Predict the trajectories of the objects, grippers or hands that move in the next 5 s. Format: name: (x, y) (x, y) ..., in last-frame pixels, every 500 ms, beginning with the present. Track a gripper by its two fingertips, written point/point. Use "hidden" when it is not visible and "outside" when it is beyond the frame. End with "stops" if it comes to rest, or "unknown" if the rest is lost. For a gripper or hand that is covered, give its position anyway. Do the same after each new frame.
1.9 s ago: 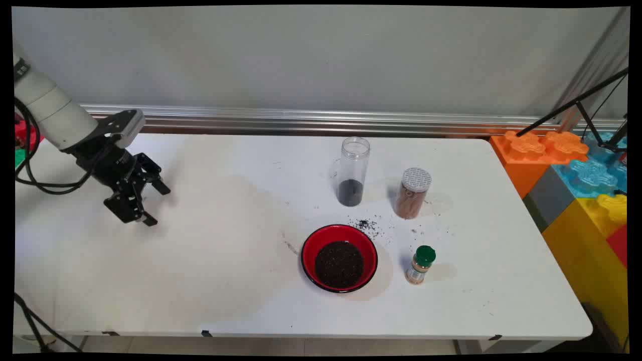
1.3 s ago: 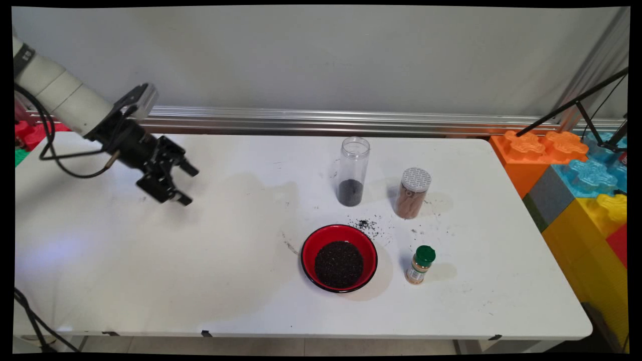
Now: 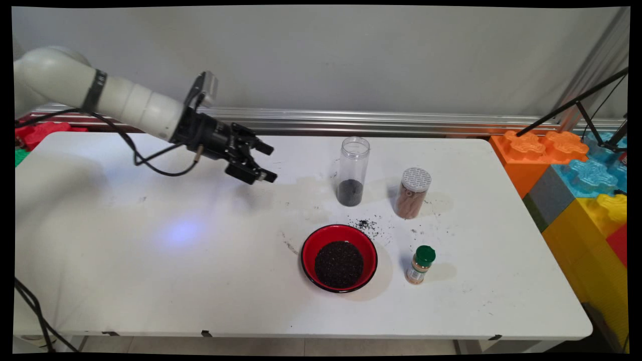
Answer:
black two-finger gripper: (272, 151)/(275, 178) (301, 151)/(306, 178) (315, 149)/(323, 174) (326, 148)/(334, 173) (335, 150)/(342, 177) (344, 152)/(351, 179) (351, 155)/(358, 182) (356, 157)/(364, 183) (361, 158)/(368, 182) (362, 160)/(369, 177) (359, 155)/(366, 171)

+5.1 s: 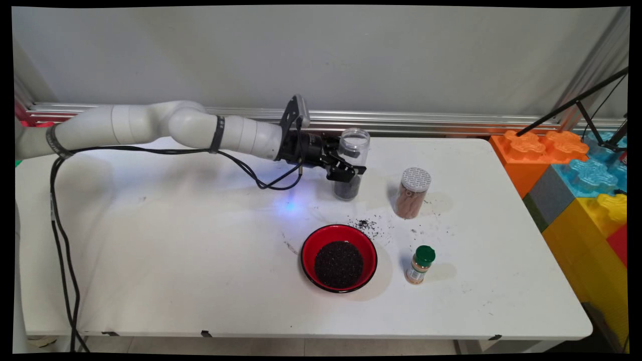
clear plastic jar: (351, 164) (343, 165) (342, 171) (343, 178) (342, 188) (343, 187) (346, 184) (349, 177) (352, 171) (355, 170) (360, 171)
black two-finger gripper: (359, 154)/(365, 170) (353, 155)/(357, 174) (354, 163)/(351, 189) (360, 170)/(351, 198) (361, 181)/(347, 207) (363, 182)/(347, 204) (367, 181)/(350, 199) (370, 177)/(354, 192) (372, 173)/(358, 187) (375, 173)/(362, 186) (380, 177)/(367, 187)

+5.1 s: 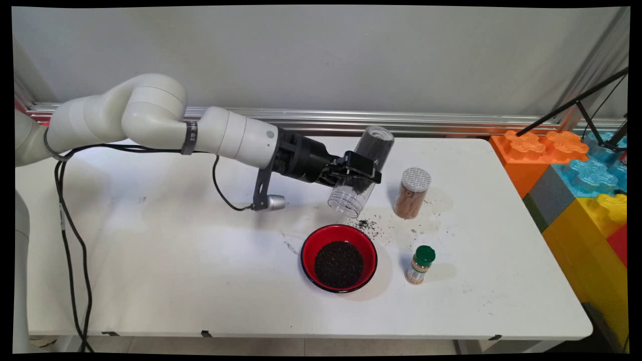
clear plastic jar: (361, 171) (366, 172) (369, 172) (370, 172) (371, 172) (372, 172) (373, 170) (374, 169) (375, 167) (377, 164) (379, 161)
black two-finger gripper: (381, 178)/(368, 188) (385, 180)/(372, 189) (387, 181)/(374, 190) (387, 183)/(375, 191) (388, 183)/(376, 191) (389, 182)/(377, 190) (390, 180)/(378, 188) (392, 178)/(379, 186) (393, 177)/(380, 185) (395, 175)/(382, 183) (396, 173)/(383, 180)

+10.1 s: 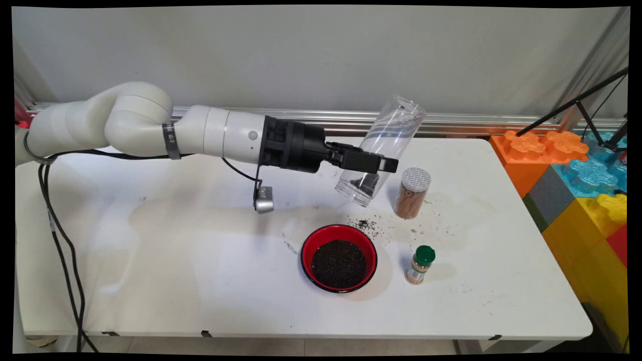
clear plastic jar: (381, 150) (379, 149) (373, 150) (361, 151) (349, 155) (341, 165) (336, 172) (334, 177) (334, 176) (338, 170) (342, 162)
black two-finger gripper: (397, 165)/(383, 173) (395, 165)/(381, 173) (390, 161)/(376, 171) (381, 156)/(365, 167) (371, 155)/(354, 170) (362, 162)/(345, 183) (357, 167)/(340, 191) (355, 170)/(339, 195) (353, 169)/(338, 196) (355, 162)/(342, 189) (356, 154)/(347, 180)

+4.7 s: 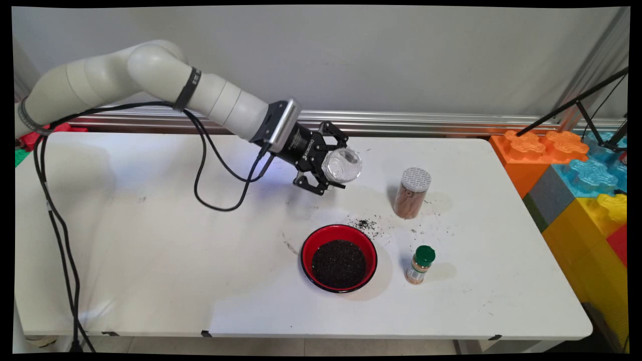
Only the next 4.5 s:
clear plastic jar: (339, 167) (343, 159) (347, 153) (350, 148) (354, 149) (354, 155) (354, 161) (354, 166) stops
black two-finger gripper: (356, 159)/(344, 187) (356, 152)/(348, 176) (359, 146)/(354, 168) (362, 141)/(360, 162) (365, 142)/(366, 161) (365, 147)/(367, 166) (364, 153)/(367, 170) (364, 157)/(367, 174) stops

